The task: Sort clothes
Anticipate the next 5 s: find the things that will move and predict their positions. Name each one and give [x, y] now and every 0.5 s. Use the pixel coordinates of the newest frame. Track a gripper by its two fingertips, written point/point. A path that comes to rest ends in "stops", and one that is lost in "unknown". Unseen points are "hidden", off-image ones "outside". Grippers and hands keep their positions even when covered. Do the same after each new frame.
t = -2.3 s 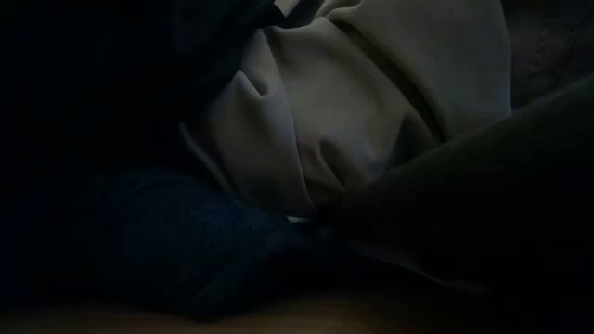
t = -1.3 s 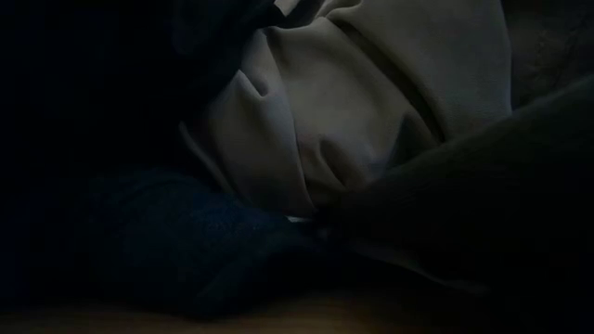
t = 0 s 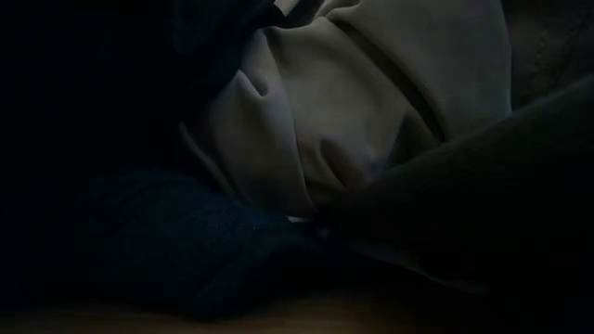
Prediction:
beige garment: [387, 102] [387, 102] [384, 103] [377, 101] [374, 89] [385, 57] [351, 33] [353, 34] [335, 43] [341, 48] [341, 48]
olive green garment: [490, 199] [490, 199] [490, 199] [488, 192] [486, 185] stops
right gripper: outside outside outside outside outside outside outside outside [294, 39]/[304, 45] [305, 42]/[322, 50] [319, 12]/[329, 21]

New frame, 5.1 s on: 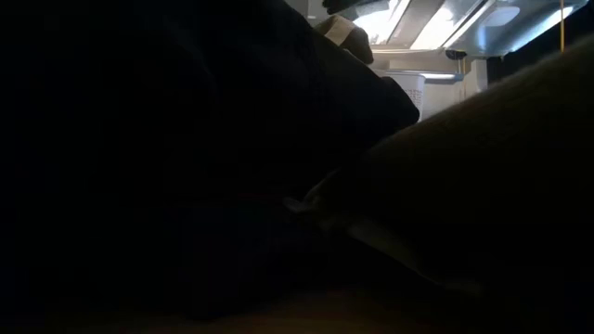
beige garment: [341, 48] [341, 48] [337, 37] [320, 32] hidden hidden hidden hidden hidden hidden hidden
olive green garment: [484, 182] [484, 182] [484, 182] [484, 182] [484, 182] [484, 182] [484, 182] [484, 181] [483, 180] [481, 178] [454, 164]
right gripper: [323, 4]/[330, 13] [391, 62]/[409, 66] [351, 61]/[364, 70] [315, 45]/[325, 52] [319, 88]/[334, 99] [334, 89]/[349, 100] [348, 90]/[363, 101] [357, 98]/[372, 109] [352, 124]/[367, 133] [347, 145]/[360, 153] [327, 99]/[338, 105]

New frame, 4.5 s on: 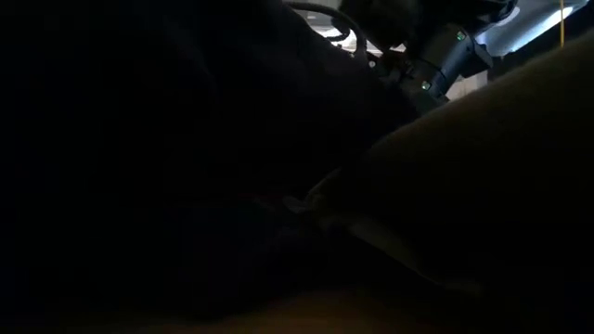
olive green garment: [483, 179] [456, 165] [430, 151] [409, 141] [410, 151] [410, 152] [410, 152] [410, 152] [407, 152] [401, 152] [398, 150]
right gripper: [348, 148]/[361, 156] [328, 102]/[340, 108] [308, 56]/[319, 61] [295, 24]/[305, 27] [304, 45]/[320, 45] outside outside [453, 119]/[469, 137] [397, 120]/[414, 135] [357, 118]/[366, 127] [331, 100]/[340, 109]

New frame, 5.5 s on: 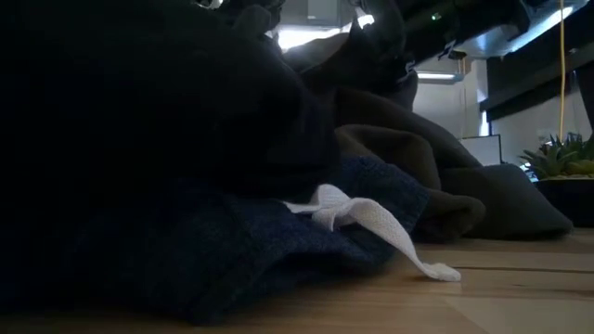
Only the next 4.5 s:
olive green garment: [394, 148] [398, 122] [377, 103] [351, 97] [339, 95] [338, 89] [339, 85] [332, 76] [312, 49] [310, 61]
right gripper: [306, 82]/[314, 90] outside outside outside [310, 19]/[319, 23] outside [378, 57]/[388, 58] [334, 91]/[344, 104] [275, 36]/[287, 43] [317, 74]/[339, 82]
left gripper: [271, 17]/[264, 30] outside outside outside [255, 8]/[248, 28] [252, 12]/[246, 31] [252, 12]/[247, 30] [254, 11]/[248, 30] [255, 12]/[249, 30] [259, 2]/[251, 19]

